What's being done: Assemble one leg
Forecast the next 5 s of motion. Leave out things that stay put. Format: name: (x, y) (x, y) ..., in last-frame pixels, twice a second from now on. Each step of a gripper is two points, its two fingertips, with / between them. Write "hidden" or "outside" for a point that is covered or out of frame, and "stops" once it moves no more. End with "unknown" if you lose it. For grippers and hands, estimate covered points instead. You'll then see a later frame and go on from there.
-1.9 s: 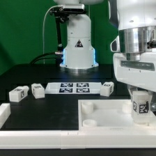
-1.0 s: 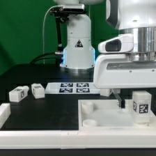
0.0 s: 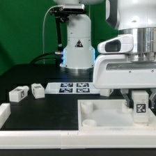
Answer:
robot gripper: (131, 108)/(150, 108) (131, 106)/(150, 110) (131, 105)/(150, 112) (127, 104)/(155, 113) (125, 107)/(155, 110) (123, 109)/(155, 108) (132, 109)/(150, 108) (131, 108)/(147, 110) (130, 106)/(143, 111) (131, 105)/(143, 113) (127, 105)/(154, 113)

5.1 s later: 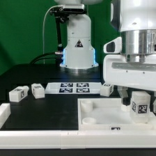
robot gripper: (127, 105)/(155, 113) (128, 106)/(152, 111) (129, 107)/(149, 109) (128, 107)/(148, 109) (131, 106)/(145, 112) (136, 105)/(143, 115) (133, 105)/(149, 115) (126, 107)/(155, 113) (127, 108)/(154, 111) (129, 109)/(151, 111) (130, 108)/(149, 111)

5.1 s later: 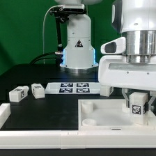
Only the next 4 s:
white table leg with tags: (138, 109) (139, 107) (141, 104) (139, 108) (140, 108) (140, 108) (136, 108) (133, 108) (131, 108)
white square tabletop: (116, 117) (116, 115) (116, 114) (115, 116) (115, 116) (115, 116) (111, 115) (108, 114) (107, 113)
robot gripper: (129, 108)/(148, 111) (133, 104)/(148, 112) (138, 100)/(146, 110) (134, 101)/(151, 112) (128, 103)/(153, 109) (122, 105)/(155, 105) (121, 105)/(149, 107) (121, 105)/(143, 108) (120, 105)/(139, 108)

